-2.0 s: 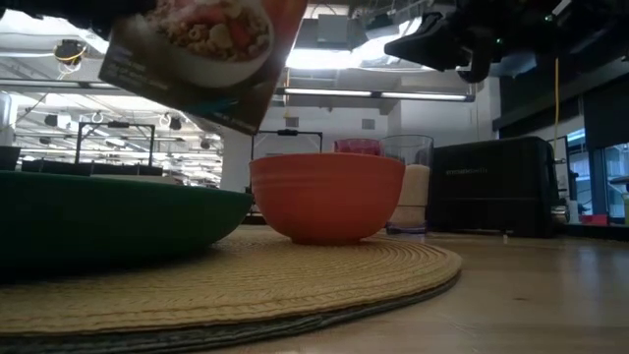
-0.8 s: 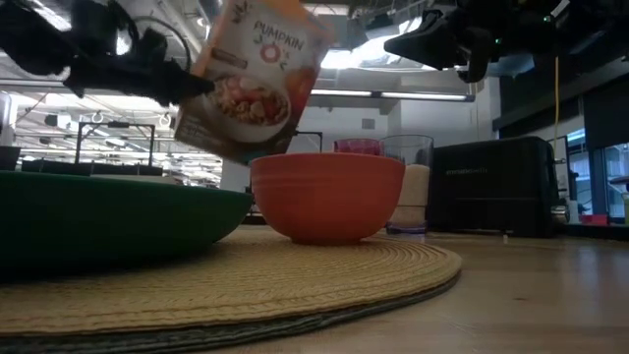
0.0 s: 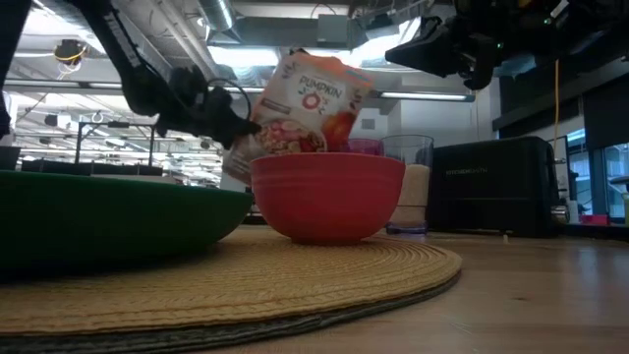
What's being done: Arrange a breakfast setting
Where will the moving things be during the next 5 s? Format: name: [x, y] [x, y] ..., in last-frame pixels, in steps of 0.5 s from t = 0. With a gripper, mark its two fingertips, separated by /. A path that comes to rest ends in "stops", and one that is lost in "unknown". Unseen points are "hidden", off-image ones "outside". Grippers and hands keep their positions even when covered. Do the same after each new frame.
Pumpkin O's cereal box: [297, 130] [316, 139] [318, 142] [309, 144] [307, 145] [308, 145] [316, 144] stops
robot's left gripper: [262, 131]/[260, 124] [279, 143]/[276, 137] [278, 153]/[275, 146] [274, 175]/[270, 170] [270, 172]/[268, 169] [268, 179]/[268, 176] [253, 195]/[252, 195] [234, 138]/[237, 135] [237, 116]/[242, 101] [265, 38]/[254, 12] [218, 12]/outside
robot's right gripper: [384, 56]/[384, 56] [384, 56]/[384, 56] [384, 58]/[384, 58] [384, 59]/[384, 59] [385, 64]/[385, 64] [385, 64]/[385, 64] [386, 67]/[386, 67] [385, 69]/[385, 69] [385, 69]/[385, 69] [404, 82]/[404, 81] [460, 122]/[462, 120]

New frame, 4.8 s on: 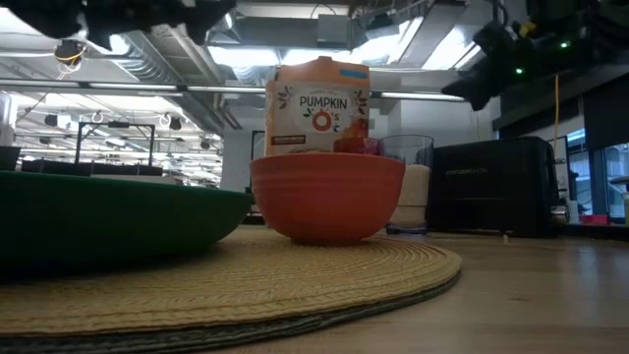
bagel half: hidden hidden hidden hidden [460, 135] [423, 84] [344, 37] [231, 7] [93, 32] [20, 85] [43, 147]
robot's left gripper: outside [208, 13]/outside outside outside outside outside outside outside outside outside outside
robot's right gripper: [443, 93]/[444, 92] [468, 133]/[475, 131] [474, 145]/[481, 144] [478, 148]/[478, 148] [469, 110]/[469, 110] [435, 50]/[435, 50] outside outside outside [54, 35]/[55, 35] [86, 96]/[89, 99]

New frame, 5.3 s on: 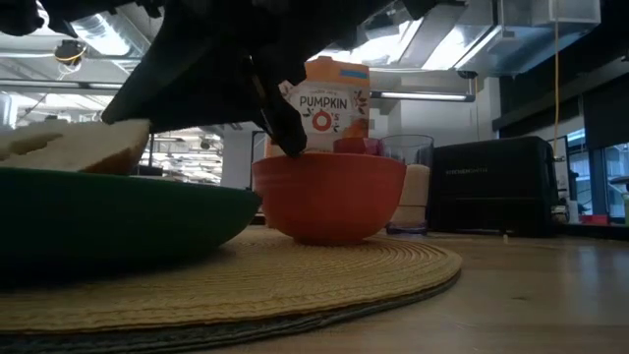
bagel half: [55, 157] [67, 169] hidden hidden hidden hidden hidden hidden hidden hidden hidden
green plate: [85, 220] [85, 220] [85, 220] [85, 220] [85, 220] [86, 221] [100, 223] [109, 224] stops
robot's right gripper: [97, 115]/[107, 123] [100, 116]/[123, 135] outside/[66, 17] [184, 70]/[197, 77] [171, 163]/[183, 166] [163, 186]/[175, 193] [161, 179]/[173, 191] [124, 80]/[136, 94] [289, 72]/[288, 67] [358, 156]/[353, 149] [395, 163]/[392, 156]

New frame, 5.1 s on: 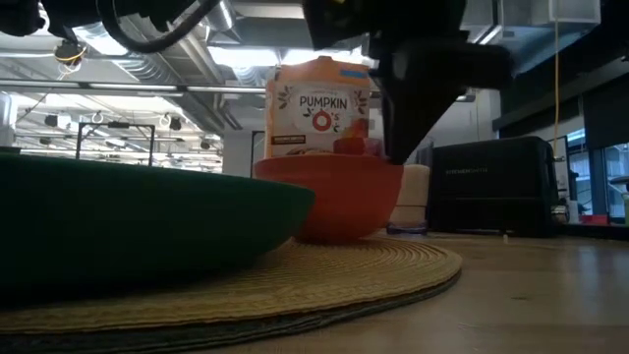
red-orange bowl: [328, 197] [310, 198] stops
robot's left gripper: outside outside outside [223, 26]/[220, 6] [228, 59]/[231, 43] [173, 115]/[189, 112] [158, 166]/[177, 163] [155, 180]/[176, 181] [155, 189]/[176, 190] [158, 189]/[172, 190] [160, 167]/[174, 169]
robot's right gripper: [389, 166]/[386, 159] [363, 169]/[360, 162] [337, 75]/[338, 68] [292, 132]/[291, 123] [263, 34]/[264, 34] outside outside outside outside stops

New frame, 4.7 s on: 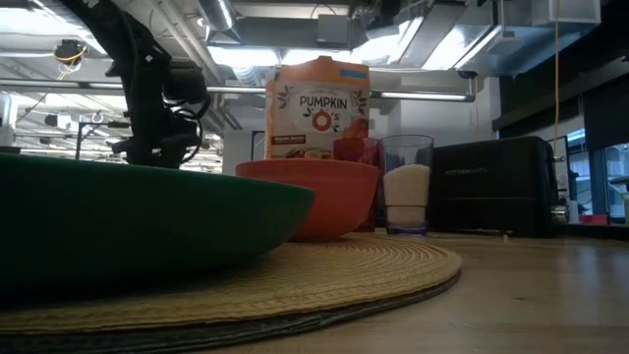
red apple: hidden [168, 154] [140, 79] [80, 64] [35, 117] [75, 137] [87, 153] [88, 157] [81, 159] [78, 164] [88, 167]
robot's left gripper: [158, 189]/[172, 190] [167, 144]/[179, 145] [179, 78]/[174, 61] [109, 46]/[54, 10] [75, 118]/outside [130, 120]/[56, 108] [133, 146]/[63, 141] [133, 145]/[62, 138] [122, 148]/[48, 139] [129, 148]/[42, 138] [130, 149]/[39, 138]

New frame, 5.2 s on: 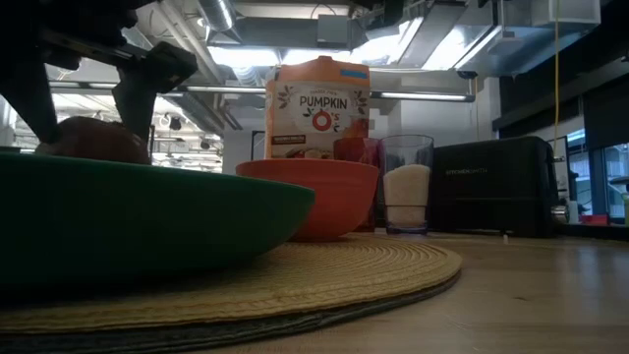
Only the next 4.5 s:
red apple: [92, 167] [80, 167] stops
robot's left gripper: [139, 149]/[53, 142] [118, 157]/[16, 142] [139, 137]/[30, 119] [181, 88]/[105, 77] [222, 39]/[190, 15] [252, 20]/[240, 6] outside outside outside [220, 0]/outside
robot's right gripper: outside outside outside outside outside [377, 36]/[378, 34] [380, 67]/[382, 68] [385, 94]/[387, 91] [375, 112]/[375, 105] [362, 114]/[364, 113]

